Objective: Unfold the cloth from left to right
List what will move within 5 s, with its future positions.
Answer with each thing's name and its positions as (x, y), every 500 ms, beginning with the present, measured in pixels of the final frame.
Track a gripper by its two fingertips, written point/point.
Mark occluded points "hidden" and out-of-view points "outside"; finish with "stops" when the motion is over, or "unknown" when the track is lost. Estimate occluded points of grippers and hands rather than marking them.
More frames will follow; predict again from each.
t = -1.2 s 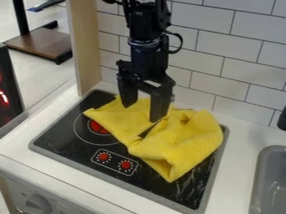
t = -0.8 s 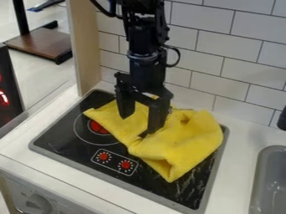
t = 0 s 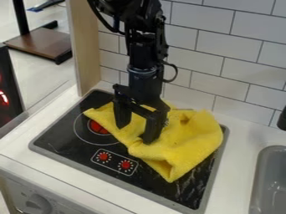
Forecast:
yellow cloth: (161, 132) (161, 132) (161, 132) (161, 132) (164, 134) (170, 138) (174, 143) stops
black robot gripper: (122, 127)/(147, 143) (128, 132)/(147, 144) (134, 136)/(147, 144) (140, 140)/(147, 145) (169, 140)/(175, 143) (202, 154)/(208, 157) (216, 178)/(223, 182) (215, 177)/(232, 189) (207, 172)/(239, 196) (211, 158)/(243, 181) (214, 143)/(248, 166)

